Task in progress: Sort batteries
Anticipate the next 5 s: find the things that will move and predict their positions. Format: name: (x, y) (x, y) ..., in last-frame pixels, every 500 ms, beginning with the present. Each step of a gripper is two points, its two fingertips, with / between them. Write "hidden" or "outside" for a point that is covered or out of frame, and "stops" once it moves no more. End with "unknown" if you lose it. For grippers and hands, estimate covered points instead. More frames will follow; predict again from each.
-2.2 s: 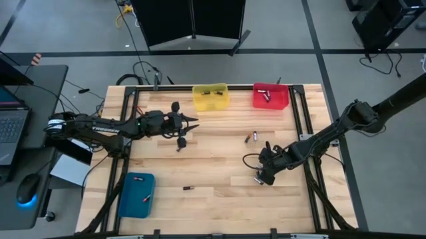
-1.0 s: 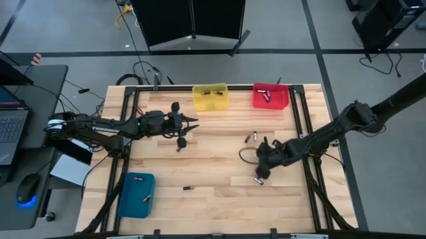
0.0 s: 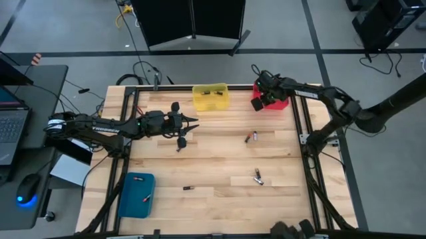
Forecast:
robot's left gripper: (198, 120)/(199, 125) (198, 120)/(199, 125) (198, 126)/(198, 130) (192, 155)/(192, 156) (187, 178)/(186, 183) (189, 183)/(189, 193) (189, 181)/(189, 188) (202, 162)/(202, 164) (210, 109)/(211, 111) (209, 90)/(209, 92) (208, 96)/(208, 97)
robot's right gripper: (265, 101)/(267, 100) (266, 101)/(269, 100) (266, 97)/(270, 95) (253, 107)/(253, 107) (237, 115)/(237, 115) (236, 115)/(237, 115) (236, 117)/(236, 116) (235, 119)/(235, 119) stops

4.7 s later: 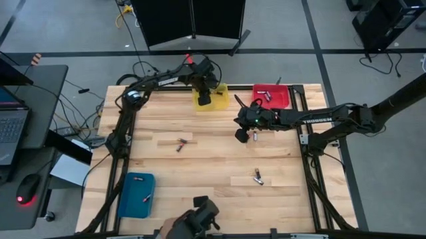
robot's left gripper: (209, 93)/(209, 94) (208, 96)/(208, 98) (208, 88)/(209, 93) (206, 93)/(206, 93) (196, 114)/(197, 114) (190, 120)/(190, 121) (191, 123)/(191, 123) stops
robot's right gripper: (234, 121)/(234, 120) (234, 120)/(234, 120) (234, 120)/(234, 120) (234, 124)/(235, 124) (231, 136)/(232, 135) (237, 138)/(238, 133) (243, 140)/(242, 133) (247, 142)/(244, 136) (245, 141)/(248, 135) (248, 138)/(252, 133) (247, 136)/(250, 133)

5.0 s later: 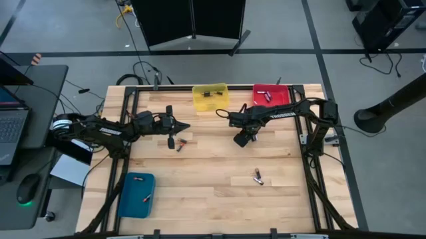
orange black battery: hidden hidden hidden (198, 135) (195, 136) (195, 136) (195, 136) (193, 139) (176, 149) (156, 179) hidden
silver purple battery: (254, 137) (256, 137) (261, 134) hidden (268, 127) (273, 124) (278, 121) (283, 118) (287, 116) (290, 114) (291, 114)
robot's left gripper: (191, 126)/(191, 126) (191, 126)/(191, 126) (191, 125)/(191, 126) (191, 130)/(191, 131) (197, 135)/(195, 142) (201, 137)/(199, 144) (203, 140)/(202, 142) (199, 137)/(199, 140) (175, 156)/(175, 158) (143, 179)/(143, 182) (139, 194)/(139, 196)
robot's right gripper: (247, 136)/(250, 133) (247, 138)/(250, 135) (238, 140)/(239, 139) (197, 136)/(198, 133) (194, 137)/(195, 134) (194, 137)/(194, 134) (194, 137)/(194, 134) (202, 130)/(204, 120) (212, 122)/(212, 122) stops

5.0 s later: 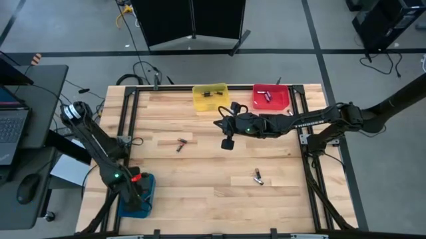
robot's left gripper: (139, 194)/(139, 196) (136, 193)/(136, 198) (130, 188)/(131, 194) (158, 179)/(158, 179) (183, 175)/(183, 175) (187, 169)/(187, 169) (189, 162)/(189, 162) (189, 162)/(189, 162) (189, 161)/(189, 161) (193, 153)/(193, 153) (195, 151)/(195, 151)
robot's right gripper: (214, 123)/(214, 122) (224, 121)/(224, 120) (227, 119)/(228, 119) (234, 136)/(234, 135) (244, 165)/(244, 163) (256, 186)/(259, 182) (257, 189)/(262, 183) (259, 187)/(263, 181) (260, 188)/(261, 186) (238, 178)/(239, 176) (218, 129)/(218, 127)

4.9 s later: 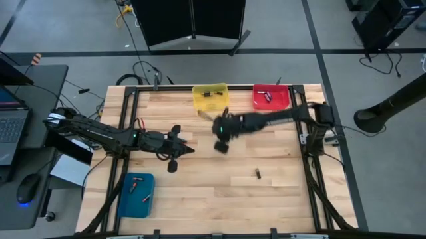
robot's left gripper: (195, 151)/(195, 151) (195, 149)/(195, 149) (195, 138)/(195, 138) (194, 139)/(194, 139) (187, 139)/(187, 139) (179, 142)/(179, 142) (180, 136)/(179, 140) (181, 137)/(180, 142) (181, 138)/(180, 141) (189, 122)/(189, 124) (202, 92)/(202, 93)
robot's right gripper: (218, 138)/(219, 136) (243, 103)/(245, 101) (260, 99)/(262, 98) (263, 99)/(265, 98) (263, 99)/(267, 96) (254, 96)/(254, 96) (248, 107)/(249, 107) (247, 110)/(248, 109) (247, 110)/(247, 110) (245, 111)/(245, 111) (241, 113)/(241, 112)

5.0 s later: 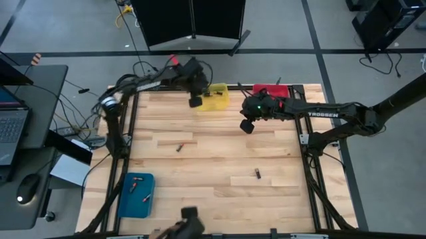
robot's left gripper: (202, 92)/(202, 93) (205, 94)/(205, 95) (205, 95)/(205, 98) (206, 88)/(206, 91) (207, 94)/(208, 95) (203, 108)/(203, 108) (188, 134)/(188, 134) (183, 144)/(184, 144) (180, 141)/(185, 145) (178, 145)/(183, 149) (180, 146)/(183, 149)
robot's right gripper: (241, 113)/(241, 112) (241, 115)/(241, 115) (241, 115)/(241, 115) (240, 115)/(240, 115) (240, 115)/(240, 114) (237, 118)/(237, 117) (235, 124)/(235, 124) stops

